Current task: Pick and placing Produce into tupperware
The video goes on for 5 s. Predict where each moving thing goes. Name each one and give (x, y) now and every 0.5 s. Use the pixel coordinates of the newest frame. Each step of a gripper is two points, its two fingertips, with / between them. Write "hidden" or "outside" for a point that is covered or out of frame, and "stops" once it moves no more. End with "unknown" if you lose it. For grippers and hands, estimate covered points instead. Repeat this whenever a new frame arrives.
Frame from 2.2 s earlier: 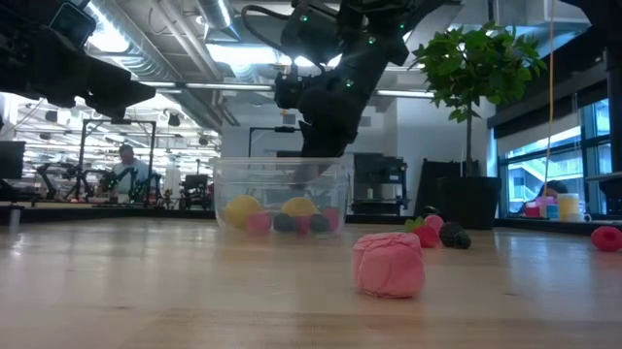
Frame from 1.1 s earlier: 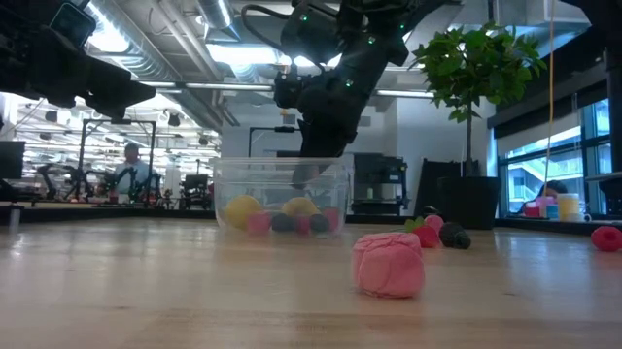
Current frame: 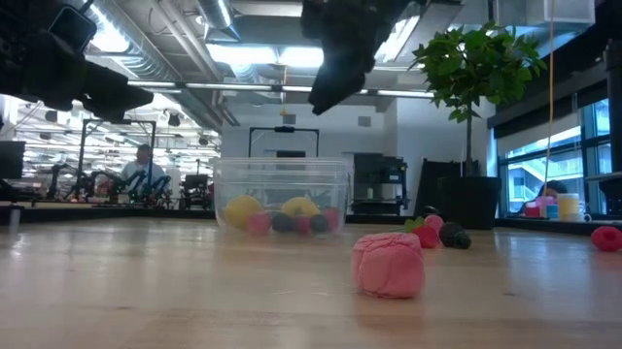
red strawberry with green leaves: (290, 216) (290, 216) (290, 216) (287, 216) (284, 216) (276, 216) stops
pink raspberry: (259, 223) (259, 223) (259, 223) (256, 223) (253, 223) (237, 223) stops
dark blackberry: (283, 222) (283, 222) (283, 222) (280, 222) (276, 222) (257, 222) stops
red raspberry: (302, 224) (302, 224) (302, 224) (300, 224) (296, 224) (277, 224) stops
dark blueberry: (319, 223) (319, 223) (319, 223) (317, 223) (315, 223) (299, 224) stops
robot's right gripper: (313, 102)/(315, 113) (357, 152)/(364, 155) (360, 182)/(369, 182) (351, 183)/(360, 183) (341, 176)/(349, 179) (327, 164)/(334, 170) (319, 143)/(324, 152) (324, 163)/(329, 170) (330, 181)/(335, 186) (342, 195)/(344, 197) (339, 188)/(341, 188)

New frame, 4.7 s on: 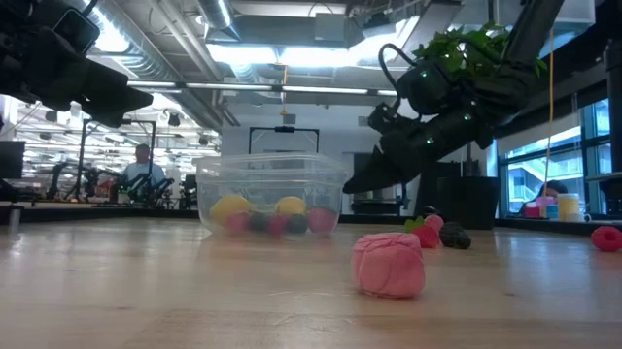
robot's right gripper: (341, 190)/(343, 191) (339, 189)/(344, 189) (332, 203)/(337, 201) (321, 218)/(327, 215) (321, 230)/(326, 228) (317, 232)/(321, 230) (320, 238)/(322, 237) (321, 236)/(323, 235) (329, 212)/(330, 211) (322, 162)/(324, 163) (291, 100)/(292, 102)

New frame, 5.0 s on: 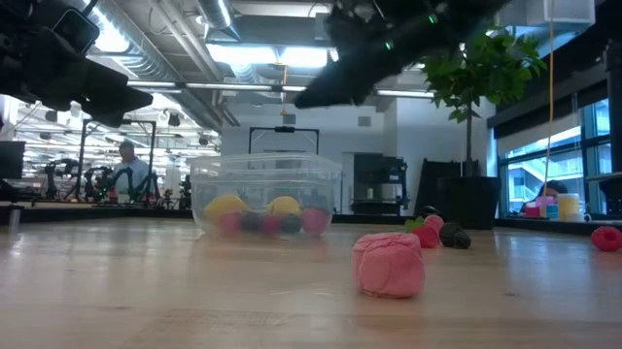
pink raspberry: (229, 223) (229, 223) (230, 223) (236, 223) (242, 223) (248, 223) stops
dark blackberry: (251, 222) (251, 222) (252, 222) (260, 222) (268, 223) (275, 223) stops
red raspberry: (271, 224) (271, 224) (272, 224) (280, 224) (288, 225) (295, 225) stops
dark blueberry: (291, 224) (291, 224) (292, 224) (300, 224) (308, 223) stops
robot's right gripper: (294, 103)/(295, 105) (263, 120)/(265, 122) (293, 167)/(295, 167) (310, 179)/(311, 178) (314, 180)/(315, 179) (314, 181)/(315, 179) (312, 180)/(313, 177) (292, 144)/(293, 142) (333, 128)/(332, 128) (410, 148)/(405, 147) (441, 195)/(431, 191)

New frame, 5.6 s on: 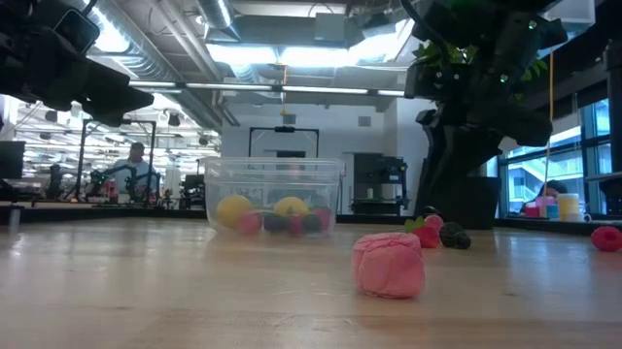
pink raspberry: (433, 225) (433, 225) (433, 225) (433, 225) (430, 221) (420, 211) (373, 150) (321, 84) (282, 75) (268, 125) (271, 151)
robot's right gripper: (434, 192)/(424, 188) (437, 194)/(423, 187) (431, 201)/(422, 194) (431, 232)/(423, 223) (432, 232)/(427, 227) (431, 228)/(427, 226) (368, 148)/(365, 148) (318, 78)/(317, 78) (278, 66)/(279, 68) (262, 123)/(263, 123) (270, 169)/(272, 169)

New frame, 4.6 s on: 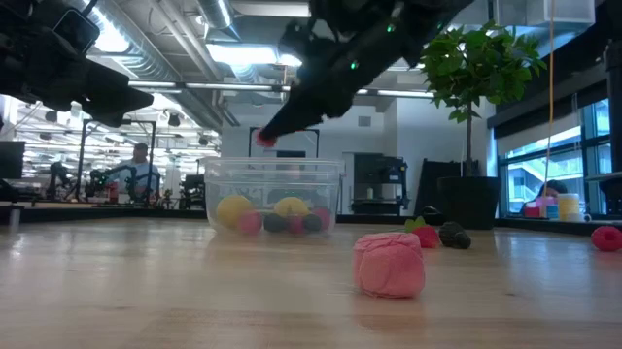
pink raspberry: (266, 138) (272, 154) (278, 171) (279, 174) (279, 174) (279, 174) (279, 181) (275, 196) (267, 209) (259, 222) (259, 222)
robot's right gripper: (262, 137)/(263, 137) (273, 172)/(275, 172) (274, 173)/(276, 173) (274, 174)/(276, 173) (274, 174)/(276, 173) (274, 174)/(276, 173) (274, 174)/(276, 173) (273, 174)/(277, 173) (268, 167)/(273, 166) (295, 122)/(295, 128) (389, 145)/(381, 154)

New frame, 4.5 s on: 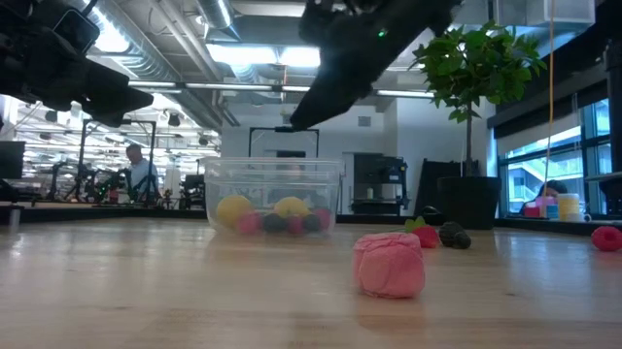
red strawberry with green leaves: (423, 234) (423, 234) (423, 234) (423, 234) (423, 234) (423, 234) (391, 202) (360, 170) (303, 120) (289, 142) (291, 175)
robot's right gripper: (295, 122)/(295, 128) (389, 145)/(381, 154) (431, 206)/(421, 205) (423, 234)/(414, 232) (427, 257)/(418, 251) (426, 257)/(420, 253) (420, 246)/(414, 244) (353, 175)/(348, 176) (295, 119)/(295, 121) (282, 151)/(284, 151) (282, 184)/(284, 182)

